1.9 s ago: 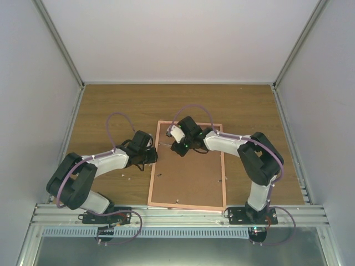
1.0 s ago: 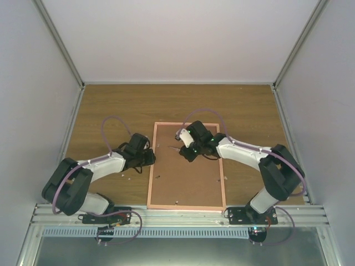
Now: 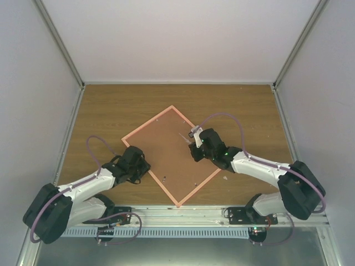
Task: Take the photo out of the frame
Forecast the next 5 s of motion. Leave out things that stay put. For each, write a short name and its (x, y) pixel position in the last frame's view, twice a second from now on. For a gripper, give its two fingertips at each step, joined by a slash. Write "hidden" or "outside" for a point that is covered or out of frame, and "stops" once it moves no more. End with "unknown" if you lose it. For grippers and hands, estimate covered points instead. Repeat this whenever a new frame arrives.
pink wooden picture frame: (175, 152) (175, 152) (175, 152) (177, 153) (185, 153) (195, 154) (200, 157) (200, 158) (200, 158) (198, 158) (193, 157)
clear-handled screwdriver: (187, 141) (188, 144) (187, 145) (186, 146) (182, 147) (175, 150) (172, 154) (171, 154) (171, 152) (173, 150) (177, 148)
robot's left gripper: (145, 170)/(150, 165) (130, 138)/(147, 134) (134, 123)/(149, 124) (141, 125)/(150, 126) (143, 138)/(148, 137) (149, 154)/(153, 154) (154, 161)/(157, 160) (154, 161)/(157, 160) (154, 161)/(157, 161) (153, 165)/(156, 164) (149, 174)/(152, 172)
robot's right gripper: (190, 145)/(192, 144) (192, 149)/(194, 148) (190, 151)/(192, 150) (190, 152)/(191, 151) (185, 150)/(187, 149) (178, 155)/(179, 153) (173, 157)/(174, 155) (172, 157)/(174, 156) (173, 155)/(174, 153) (175, 153)/(176, 152) (179, 152)/(181, 151)

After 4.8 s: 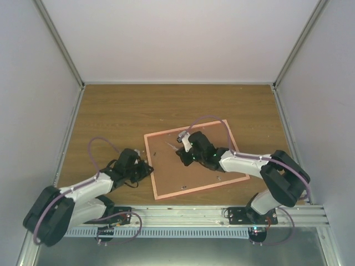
pink wooden picture frame: (194, 157) (190, 155) (189, 154) (189, 154) (191, 156) (196, 157) (200, 158) (201, 154) (202, 150) stops
clear-handled screwdriver: (175, 148) (179, 148) (181, 147) (180, 147) (179, 147) (179, 149) (181, 151) (181, 153) (179, 154) stops
robot's left gripper: (150, 171)/(152, 169) (145, 176)/(153, 170) (133, 140)/(151, 137) (139, 137)/(155, 136) (141, 140)/(152, 140) (146, 149)/(155, 148) (152, 152)/(161, 153) (157, 157)/(161, 157) (159, 161)/(162, 161) stops
robot's right gripper: (177, 152)/(179, 151) (182, 151)/(184, 150) (184, 152)/(185, 151) (184, 152)/(185, 151) (183, 152)/(184, 151) (181, 154)/(183, 152) (183, 155)/(184, 154) (182, 156)/(183, 154) (182, 158)/(184, 157) (180, 158)/(181, 157) (180, 161)/(182, 159)

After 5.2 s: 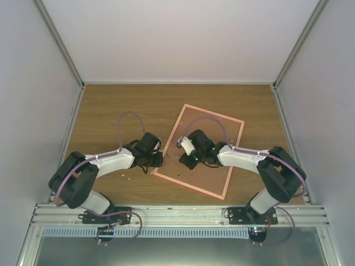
pink wooden picture frame: (201, 149) (200, 151) (197, 155) (196, 155) (196, 155) (196, 155) (196, 155) (195, 155) (190, 155) (181, 157) (180, 157)
clear-handled screwdriver: (179, 157) (183, 154) (186, 147) (187, 140) (183, 135) (181, 135) (180, 137) (182, 139) (188, 138) (192, 135) (193, 136)
robot's left gripper: (159, 162)/(162, 162) (159, 164)/(162, 164) (151, 178)/(159, 178) (156, 152)/(167, 152) (160, 146)/(167, 146) (163, 145)/(166, 145) (163, 145)/(166, 145) (163, 145)/(166, 145) (156, 148)/(159, 148) (145, 161)/(148, 159) (147, 170)/(151, 166)
robot's right gripper: (180, 161)/(182, 160) (184, 158)/(186, 157) (189, 151)/(191, 150) (188, 144)/(190, 142) (184, 138)/(185, 137) (182, 138)/(183, 137) (181, 140)/(183, 139) (183, 143)/(184, 142) (189, 141)/(191, 140) (195, 140)/(197, 139) (196, 141)/(197, 140)

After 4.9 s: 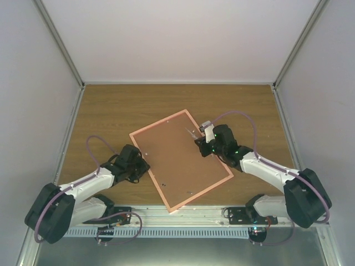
pink wooden picture frame: (180, 157) (180, 156) (180, 156) (180, 156) (180, 156) (181, 155) (181, 155) (181, 155) (182, 148) (184, 149) (192, 154)
clear-handled screwdriver: (194, 136) (193, 137) (192, 139) (190, 141) (189, 142) (188, 142) (187, 142) (187, 143) (187, 144) (186, 144) (180, 147)
robot's left gripper: (146, 169)/(149, 166) (137, 154)/(150, 147) (141, 124)/(158, 126) (147, 121)/(161, 124) (151, 122)/(159, 125) (150, 123)/(154, 124) (147, 125)/(156, 126) (148, 124)/(157, 125) (145, 126)/(150, 126) (140, 140)/(145, 139) (145, 154)/(150, 152)
robot's right gripper: (196, 141)/(198, 140) (196, 142)/(197, 141) (195, 145)/(196, 144) (192, 146)/(194, 145) (191, 147)/(193, 146) (191, 147)/(192, 146) (191, 147)/(192, 146) (190, 148)/(192, 147) (190, 149)/(192, 148) (189, 149)/(190, 148) (183, 150)/(184, 149)

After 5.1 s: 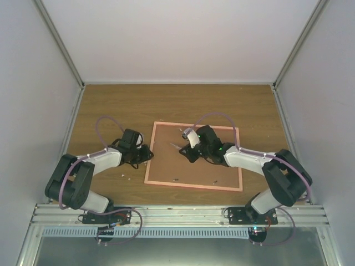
pink wooden picture frame: (195, 155) (201, 156) (201, 156) (201, 156) (201, 156) (200, 156) (187, 153) (174, 146) (170, 145) stops
clear-handled screwdriver: (179, 147) (174, 149) (172, 149) (170, 150) (171, 153) (175, 155) (193, 145) (226, 139) (241, 151) (241, 154) (241, 154)
robot's left gripper: (148, 157)/(153, 155) (154, 162)/(160, 160) (153, 160)/(159, 159) (155, 159)/(158, 159) (155, 159)/(158, 159) (154, 159)/(157, 159) (144, 165)/(147, 164) (135, 169)/(138, 166) (126, 170)/(134, 162) (122, 157)/(134, 149) (124, 135)/(140, 129)
robot's right gripper: (180, 151)/(182, 150) (175, 153)/(177, 151) (173, 152)/(175, 151) (172, 154)/(173, 153) (173, 157)/(174, 156) (178, 158)/(180, 157) (189, 147)/(191, 146) (225, 138)/(227, 139) (244, 153)/(246, 154) (243, 154)/(248, 158) (220, 147)/(230, 153)

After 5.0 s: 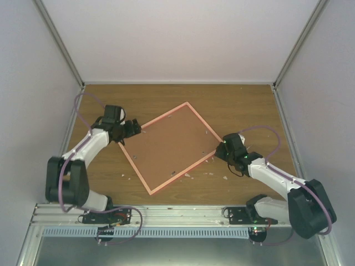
pink wooden picture frame: (170, 145) (167, 143) (167, 143) (170, 142) (176, 140) stops
robot's left gripper: (125, 135)/(140, 128) (127, 126)/(144, 121) (129, 131)/(145, 125) (134, 144)/(148, 138) (141, 159)/(155, 154) (139, 163)/(150, 160) (145, 162)/(148, 161) (144, 162)/(147, 161) (143, 163)/(146, 162) (143, 160)/(145, 159) (142, 160)/(145, 159)
robot's right gripper: (218, 148)/(228, 153) (197, 149)/(208, 154) (195, 145)/(208, 150) (195, 131)/(209, 135) (185, 125)/(199, 124) (182, 149)/(198, 141) (175, 169)/(189, 153) (170, 187)/(180, 168) (173, 184)/(182, 167) (174, 179)/(183, 163) (177, 171)/(186, 157)

